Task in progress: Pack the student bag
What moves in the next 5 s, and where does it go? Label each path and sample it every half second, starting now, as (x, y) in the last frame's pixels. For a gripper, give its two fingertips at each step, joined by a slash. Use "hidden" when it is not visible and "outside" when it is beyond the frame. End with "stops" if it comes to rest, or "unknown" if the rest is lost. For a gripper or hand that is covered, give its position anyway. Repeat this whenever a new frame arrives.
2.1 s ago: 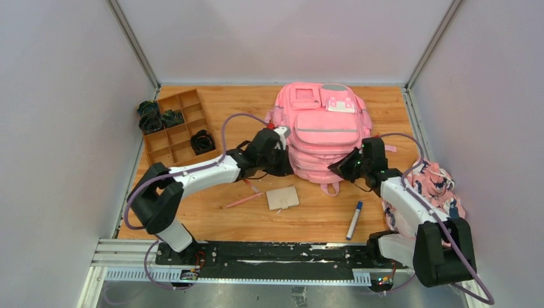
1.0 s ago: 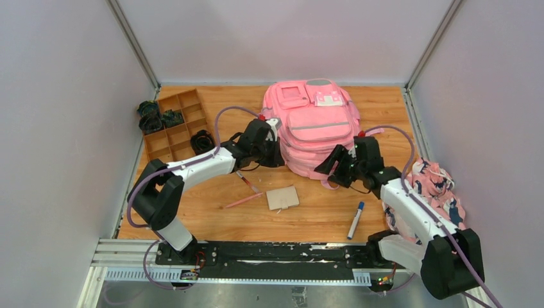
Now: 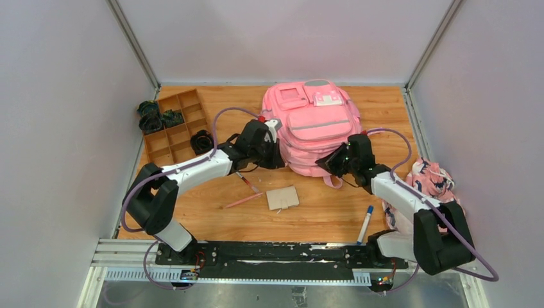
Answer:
pink backpack: (312, 128) (312, 128) (309, 129) (305, 133) (298, 139) stops
robot's left gripper: (283, 164)/(283, 164) (273, 147)/(273, 147) (266, 141)/(266, 141) (261, 137)/(261, 137) (242, 131)/(252, 130) (238, 113)/(249, 116) (266, 177)/(275, 186) (270, 191)/(278, 205) (275, 195)/(283, 209) (260, 178)/(275, 188) (260, 190)/(274, 194)
robot's right gripper: (318, 162)/(318, 162) (330, 161)/(330, 161) (330, 164)/(330, 164) (327, 170)/(327, 170) (303, 180)/(308, 183) (323, 166)/(335, 169) (330, 177)/(343, 181) (330, 178)/(342, 182) (330, 178)/(342, 182) (316, 203)/(326, 211) (302, 205)/(310, 217)

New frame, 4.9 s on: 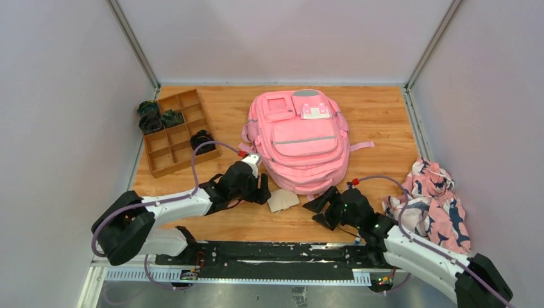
small tan notebook: (283, 200) (283, 200) (289, 203) (290, 204) (291, 206) (310, 208) (329, 191) (338, 189) (335, 189) (313, 175) (303, 155)
robot's left gripper: (256, 190)/(271, 194) (269, 192)/(281, 198) (276, 198)/(286, 204) (279, 202)/(288, 208) (278, 197)/(287, 204) (280, 147)/(293, 158) (301, 154)/(309, 167) (304, 159)/(309, 165) (301, 152)/(301, 152) (295, 135)/(295, 135) (295, 136)/(295, 136)
robot's right gripper: (304, 205)/(313, 216) (297, 201)/(304, 213) (295, 200)/(301, 211) (294, 196)/(298, 205) (297, 204)/(297, 204) (317, 206)/(317, 206) (337, 189)/(337, 189) (346, 189)/(346, 189) (343, 189)/(343, 189) (318, 173)/(318, 173) (312, 155)/(312, 155)

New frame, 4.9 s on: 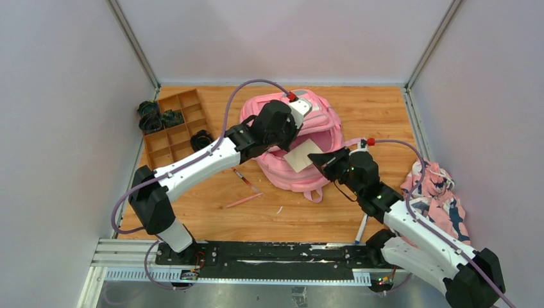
robot's left gripper: (295, 136)/(295, 136) (294, 140)/(294, 140) (297, 139)/(297, 140) (295, 139)/(295, 139) (290, 132)/(303, 142) (261, 155)/(272, 161) (263, 172)/(271, 176) (270, 178)/(270, 178) (285, 184)/(285, 184) (304, 190)/(308, 193) (275, 171)/(284, 173)
robot's right gripper: (310, 156)/(310, 156) (306, 143)/(307, 143) (300, 126)/(301, 132) (299, 130)/(302, 139) (326, 149)/(334, 154) (332, 163)/(343, 166) (333, 163)/(344, 166) (329, 165)/(340, 167) (324, 180)/(333, 183) (315, 179)/(324, 183) (307, 177)/(319, 175)

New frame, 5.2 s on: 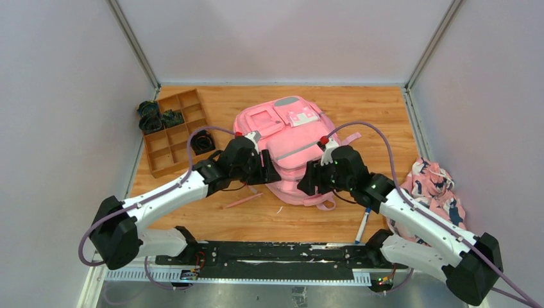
pink backpack: (291, 150) (291, 150) (291, 149) (291, 148) (291, 147) (302, 144) (310, 141) stops
robot's left gripper: (269, 179)/(281, 177) (275, 174)/(285, 171) (278, 175)/(284, 173) (278, 174)/(286, 170) (281, 171)/(281, 170) (256, 151)/(256, 151) (260, 123)/(271, 121) (280, 170)/(291, 167) (285, 169)/(295, 164) (283, 154)/(283, 154) (271, 148)/(271, 148)
robot's right gripper: (298, 186)/(310, 182) (294, 189)/(303, 185) (298, 185)/(298, 185) (302, 186)/(302, 186) (305, 186)/(305, 186) (319, 176)/(319, 176) (319, 174)/(319, 174) (315, 177)/(315, 177) (314, 177)/(314, 177) (319, 173)/(319, 173) (335, 162)/(335, 162)

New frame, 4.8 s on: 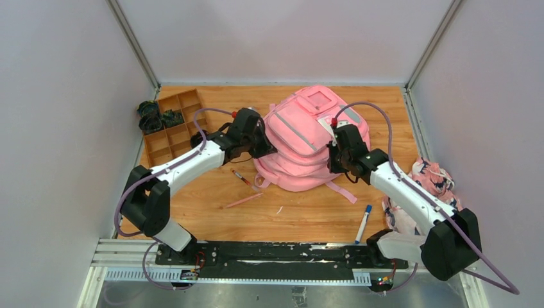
red pen with clear cap: (246, 180) (245, 180) (243, 183) (243, 184) (243, 184) (243, 184) (243, 184) (243, 182) (242, 169) (264, 143) (288, 150)
robot's left gripper: (275, 149)/(275, 149) (266, 146)/(266, 146) (263, 153)/(270, 151) (238, 141)/(248, 138) (237, 153)/(246, 151) (230, 176)/(238, 174) (232, 184)/(241, 181) (236, 183)/(244, 179) (239, 167)/(239, 167) (268, 142)/(268, 142) (287, 142)/(287, 142)
robot's right gripper: (331, 165)/(331, 165) (337, 162)/(337, 162) (315, 150)/(326, 146) (280, 151)/(291, 143) (287, 142)/(287, 142) (295, 138)/(295, 138) (294, 141)/(294, 141) (295, 143)/(295, 143) stops

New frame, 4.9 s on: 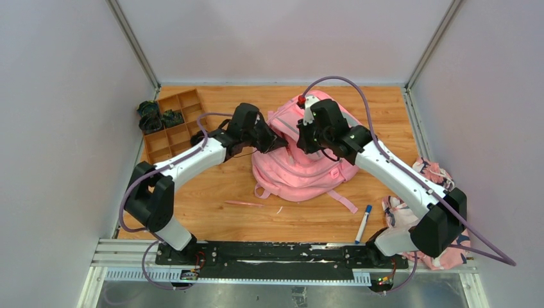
thin pink pen: (244, 203) (244, 203) (244, 203) (244, 203) (244, 203) (246, 205) (250, 198) (277, 167) (294, 156) hidden hidden
robot's left gripper: (286, 143)/(287, 143) (283, 145)/(291, 136) (251, 166)/(258, 162) (225, 211)/(242, 195) (232, 207)/(245, 193) (239, 205)/(245, 201) (245, 197)/(245, 197) (274, 152)/(274, 152) (291, 144)/(292, 144) (290, 148)/(294, 142) (281, 157)/(286, 152)
robot's right gripper: (299, 144)/(299, 144) (297, 144)/(297, 144) (297, 146)/(297, 146) (294, 147)/(294, 147) (294, 148)/(294, 148) (295, 148)/(295, 148) (296, 148)/(296, 148) (298, 149)/(298, 149) (298, 149)/(298, 149) (299, 148)/(299, 148) (307, 147)/(322, 142)

